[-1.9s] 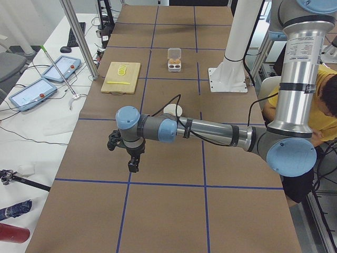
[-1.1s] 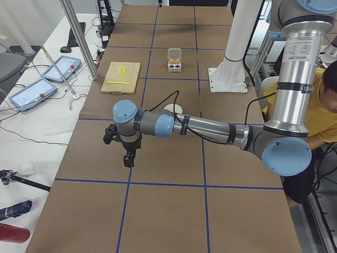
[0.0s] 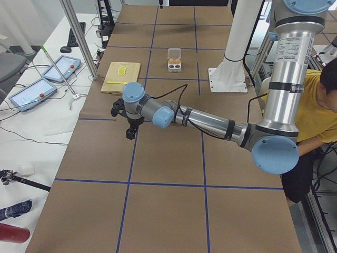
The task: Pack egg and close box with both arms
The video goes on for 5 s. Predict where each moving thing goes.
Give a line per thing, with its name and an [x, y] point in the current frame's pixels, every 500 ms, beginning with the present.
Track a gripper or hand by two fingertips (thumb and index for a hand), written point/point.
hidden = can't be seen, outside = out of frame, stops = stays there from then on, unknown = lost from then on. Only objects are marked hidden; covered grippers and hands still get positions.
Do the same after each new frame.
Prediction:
robot's left gripper: [133, 138]/[141, 124] [139, 124]/[147, 113] [152, 111]/[160, 103] [163, 114]/[170, 107] [171, 115]/[177, 109] [172, 116]/[178, 110] stops

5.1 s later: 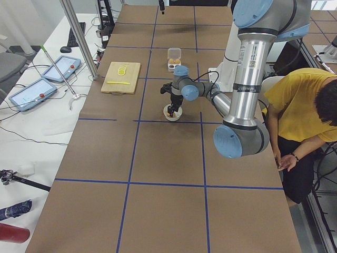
brown egg: [171, 115] [170, 114] [169, 113] [167, 112] [162, 104] [163, 91] [165, 78] [168, 65] [170, 62] [172, 62] [174, 62]
robot's left gripper: [171, 116]/[176, 111] [171, 117]/[176, 112] [171, 117]/[175, 113] [170, 115]/[173, 112] [163, 108]/[167, 104] [159, 92]/[163, 89] [162, 75]/[166, 72] [168, 65]/[173, 62] [171, 61]/[175, 58] [173, 61]/[178, 59] [175, 63]/[179, 60]

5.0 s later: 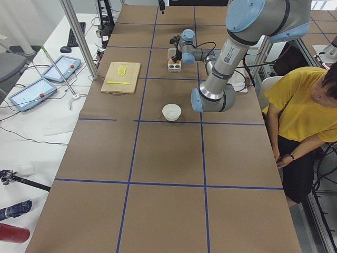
hand on the left: [280, 157]/[277, 162] [280, 157]/[277, 162] [281, 156]/[278, 161] [298, 141]/[298, 147] [315, 126]/[318, 132] [313, 128]/[315, 135] [296, 142]/[295, 149] [281, 156]/[278, 163] [282, 158]/[278, 165] [282, 159]/[279, 166] outside
robot's left gripper: [175, 63]/[179, 60] [175, 63]/[179, 60] [173, 63]/[182, 58] [169, 64]/[178, 59] [153, 75]/[162, 70] [139, 94]/[148, 86] [134, 106]/[143, 97] [135, 106]/[144, 98] [134, 106]/[143, 97] [127, 114]/[137, 105] [120, 138]/[131, 127]
robot's right gripper: [165, 15]/[163, 12] [165, 15]/[163, 12] [165, 15]/[163, 12] [164, 15]/[163, 12] [163, 24]/[163, 21] [167, 42]/[167, 40] [172, 52]/[172, 52] [171, 55]/[171, 55] [171, 55]/[171, 55] [162, 46]/[163, 46] [156, 32]/[157, 29]

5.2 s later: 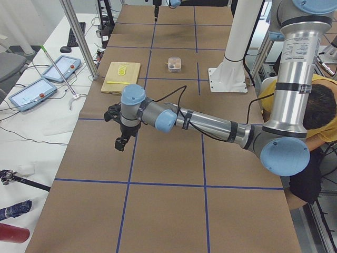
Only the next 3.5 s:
robot's left gripper: [122, 150]/[133, 137] [130, 172]/[141, 155] [138, 180]/[145, 162] [146, 182]/[150, 164] [147, 180]/[152, 162] [144, 178]/[149, 160] [140, 175]/[145, 158] [137, 171]/[143, 154]
robot's right gripper: [157, 23]/[158, 20] [162, 15]/[162, 11] [163, 11]/[163, 7] [164, 12]/[163, 7] [164, 12]/[163, 8] stops

